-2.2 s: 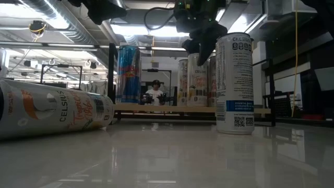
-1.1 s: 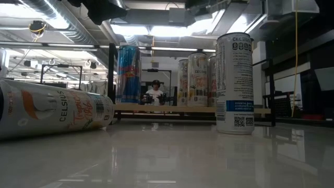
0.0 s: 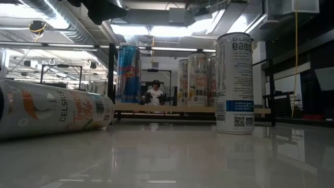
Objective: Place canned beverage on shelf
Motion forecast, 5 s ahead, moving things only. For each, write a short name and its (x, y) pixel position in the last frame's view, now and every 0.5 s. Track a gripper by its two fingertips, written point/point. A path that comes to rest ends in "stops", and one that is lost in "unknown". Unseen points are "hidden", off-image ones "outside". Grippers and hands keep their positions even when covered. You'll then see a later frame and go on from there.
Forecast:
white Celsius Tropical Vibe can: (55, 110) (55, 110) (55, 110) (55, 110) (55, 110) (56, 110) (56, 110) (49, 98) (41, 78) (38, 40) hidden
robot's left gripper: (127, 14)/outside (119, 11)/outside outside (60, 50)/(64, 20) outside/(15, 59) outside/(18, 107) outside/(26, 124) outside outside outside outside
robot's right gripper: outside outside outside outside outside outside outside outside outside outside outside/(186, 2)

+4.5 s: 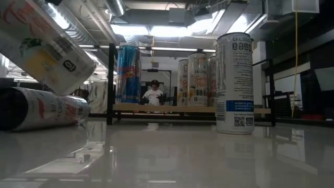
robot's right gripper: outside outside/(186, 2) outside/(186, 1) stops

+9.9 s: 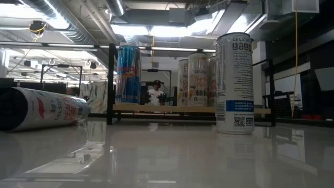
white Celsius Tropical Vibe can: hidden hidden hidden (159, 30) (163, 49) (163, 68) (158, 70) (162, 72) (166, 73) stops
robot's left gripper: outside outside outside (152, 17)/(153, 0) (158, 40)/(159, 30) (158, 53)/(157, 45) (152, 57)/(151, 49) (158, 59)/(157, 49) (159, 59)/(160, 49) (153, 53)/(152, 42) (140, 16)/(140, 3)
robot's right gripper: outside outside outside outside outside (221, 1)/(215, 16) (218, 6)/(211, 22) (214, 18)/(207, 33) (212, 24)/(206, 38) (198, 5)/(194, 21) outside/(182, 3)

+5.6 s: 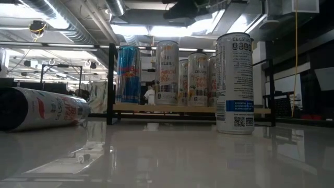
white Celsius Tropical Vibe can: (167, 73) (167, 73) (167, 73) (167, 73) (168, 73) (189, 66) (200, 66) (217, 66) (211, 69) (207, 73) (205, 75)
robot's left gripper: outside (113, 23)/(114, 10) (115, 26)/(116, 13) stops
robot's right gripper: (163, 2)/(163, 17) (163, 3)/(164, 18) (160, 27)/(162, 36) (160, 47)/(164, 52) (161, 51)/(163, 56) (180, 44)/(181, 50) (190, 44)/(190, 49) (207, 42)/(206, 48) (203, 45)/(203, 51) (202, 49)/(202, 55) (195, 55)/(196, 60)

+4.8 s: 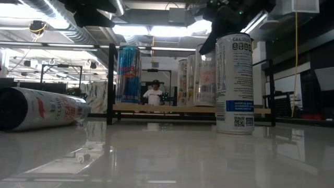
robot's right gripper: (199, 54)/(199, 59) (195, 55)/(196, 60) (195, 55)/(196, 60) (195, 55)/(196, 60) (194, 54)/(195, 61) (194, 53)/(195, 61) (194, 35)/(193, 47) outside/(194, 21) (216, 8)/(204, 31) outside/(214, 22) outside/(218, 16)

